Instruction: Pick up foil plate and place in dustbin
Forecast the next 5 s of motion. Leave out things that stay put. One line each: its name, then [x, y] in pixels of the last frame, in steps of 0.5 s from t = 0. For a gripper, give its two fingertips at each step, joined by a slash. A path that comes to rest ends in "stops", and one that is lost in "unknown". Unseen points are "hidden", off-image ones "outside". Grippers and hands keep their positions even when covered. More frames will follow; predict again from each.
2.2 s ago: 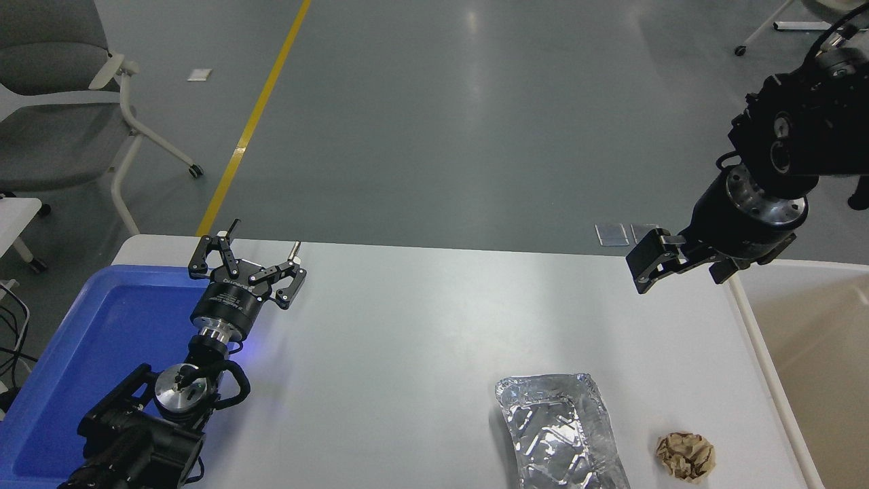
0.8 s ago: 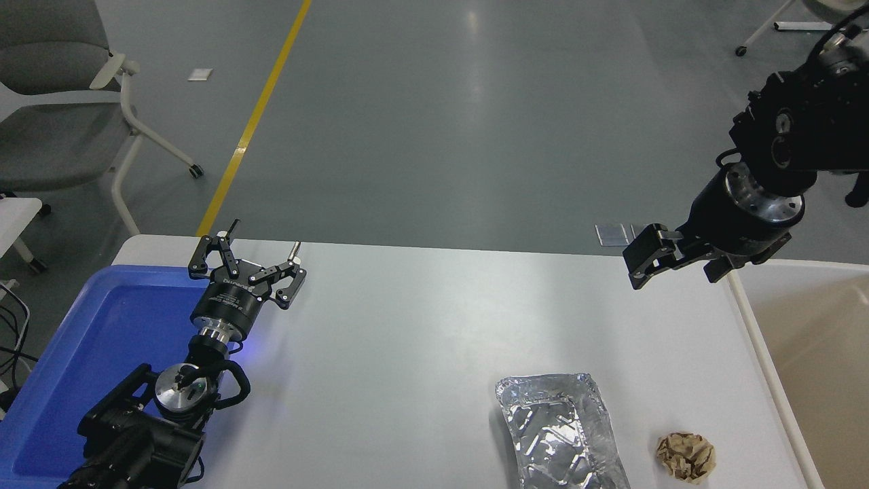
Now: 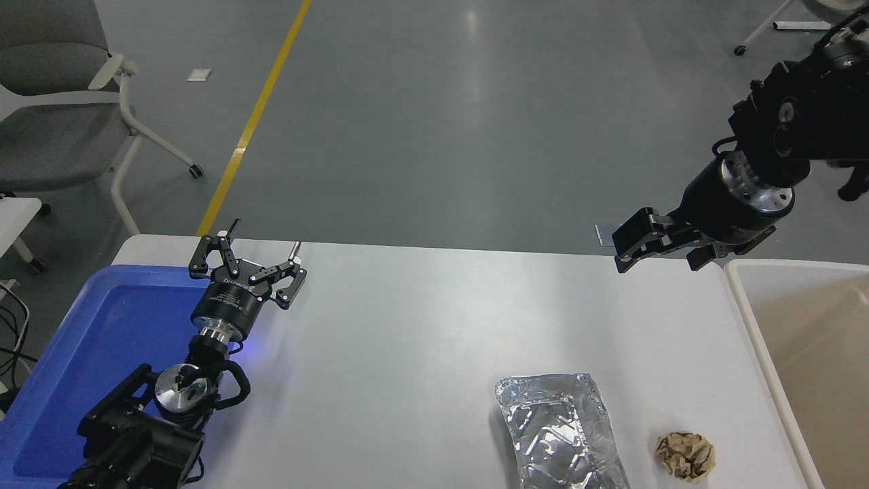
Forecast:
silver foil tray: [561, 440] [561, 440] [561, 440] [561, 440] [561, 440] [561, 440] [561, 440] [582, 436] [619, 412] [636, 354] [663, 312]
robot's right gripper: [625, 263]/[692, 262] [636, 290]/[699, 289] [619, 362]/[676, 360] [606, 420]/[658, 412] [591, 440]/[640, 432] [601, 447]/[608, 446] [597, 444]/[597, 444] [612, 426]/[612, 426] [653, 396]/[653, 396] [669, 322]/[669, 322] [698, 278]/[698, 278]

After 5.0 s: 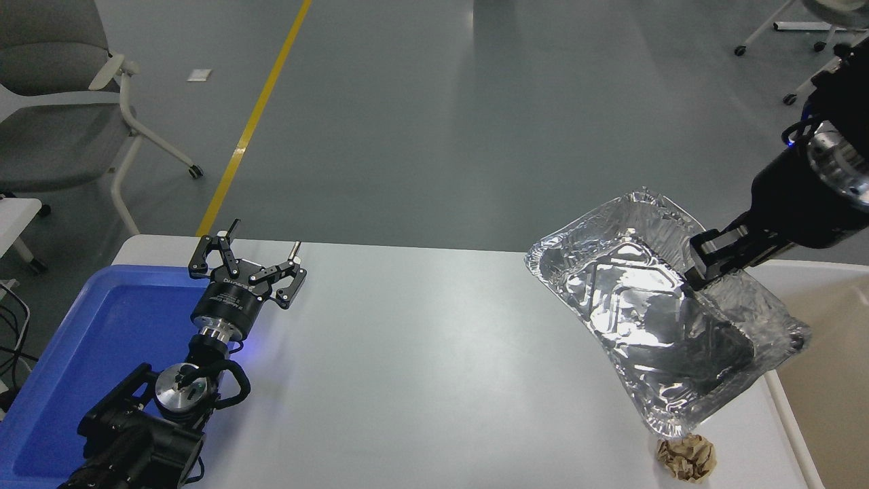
silver foil tray: [664, 311] [707, 286] [774, 274] [830, 289] [855, 319] [867, 345] [861, 380] [835, 433] hidden hidden hidden
robot's right gripper: [699, 278]/[699, 278] [733, 260]/[733, 260] [835, 262]/[835, 262] outside outside outside outside outside outside outside [833, 107]/outside

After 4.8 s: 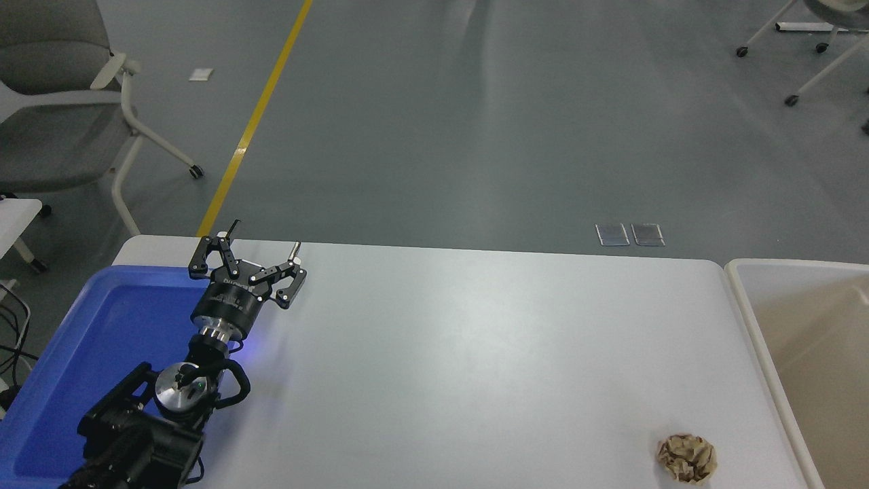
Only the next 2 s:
robot's right gripper: outside [762, 110]/[819, 139] [709, 180]/[779, 195] [700, 250]/[778, 259] [679, 276]/[759, 277]

